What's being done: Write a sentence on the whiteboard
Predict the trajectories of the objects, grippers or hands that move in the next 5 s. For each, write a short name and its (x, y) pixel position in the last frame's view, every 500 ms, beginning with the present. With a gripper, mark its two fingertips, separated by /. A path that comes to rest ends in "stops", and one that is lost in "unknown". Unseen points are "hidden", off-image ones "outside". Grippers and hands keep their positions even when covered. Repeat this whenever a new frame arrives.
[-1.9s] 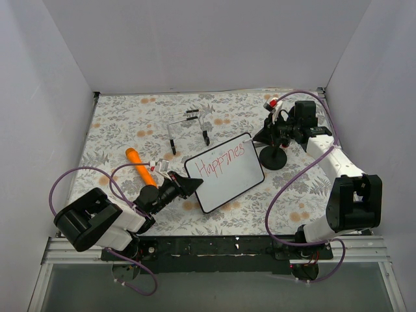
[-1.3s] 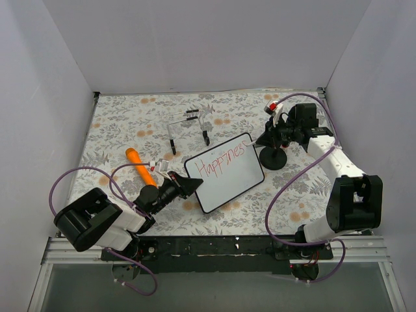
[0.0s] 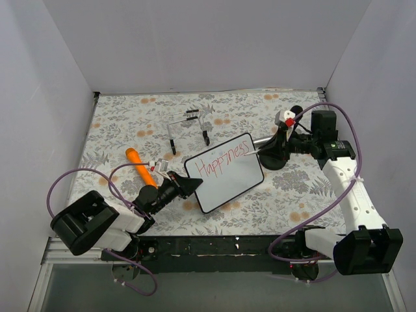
white marker with red ink: (261, 150) (260, 159) (259, 161) (258, 159) (256, 165) (255, 168) (254, 168) (245, 167) (236, 171) (234, 174) (231, 175)
robot's right gripper: (258, 150)/(258, 149) (256, 162)/(256, 161) (254, 163)/(254, 162) (253, 156)/(254, 154) (253, 165)/(253, 164) (251, 169)/(251, 168) (250, 168)/(250, 166) (247, 161)/(247, 160) (227, 170)/(227, 168) (229, 176)/(229, 175) (225, 174)/(225, 173)

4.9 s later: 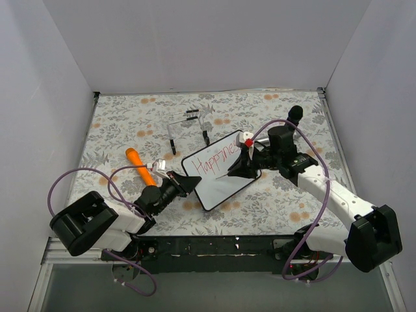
white marker with red ink: (233, 173) (228, 176) (226, 176) (225, 178) (224, 182) (225, 181) (225, 175) (227, 184) (226, 185) (228, 178) (231, 178)
robot's right gripper: (227, 172)/(227, 171) (221, 178)/(221, 176) (219, 177)/(219, 176) (218, 178)/(218, 177) (218, 185)/(218, 184) (219, 179)/(219, 178) (218, 175)/(218, 174) (221, 185)/(221, 184) (216, 189)/(216, 188) (223, 176)/(223, 175) (225, 177)/(225, 176)

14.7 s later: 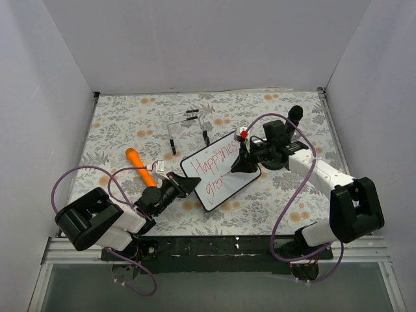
white marker with red ink: (237, 169) (237, 169) (239, 173) (239, 174) (239, 170) (239, 166) (241, 169) (242, 172) (242, 165) (242, 161) (244, 161)
robot's right gripper: (231, 169)/(231, 168) (231, 170)/(231, 169) (233, 174)/(233, 173) (233, 174)/(234, 173) (234, 168)/(234, 167) (234, 166)/(234, 165) (235, 168)/(235, 167) (237, 173)/(237, 172) (236, 165)/(236, 164) (236, 160)/(236, 159) (240, 162)/(240, 161)

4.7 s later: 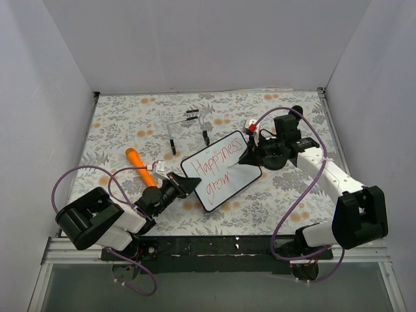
white marker with red ink: (244, 161) (244, 161) (245, 161) (246, 162) (245, 164) (244, 166) (245, 168) (244, 169) (244, 170) (247, 166) (251, 162)
robot's right gripper: (238, 160)/(239, 159) (240, 161)/(240, 160) (239, 161)/(240, 160) (240, 162)/(240, 161) (238, 163)/(238, 162) (239, 167)/(239, 166) (241, 169)/(241, 168) (241, 175)/(241, 174) (239, 169)/(239, 168) (248, 163)/(248, 162) (246, 161)/(247, 160)

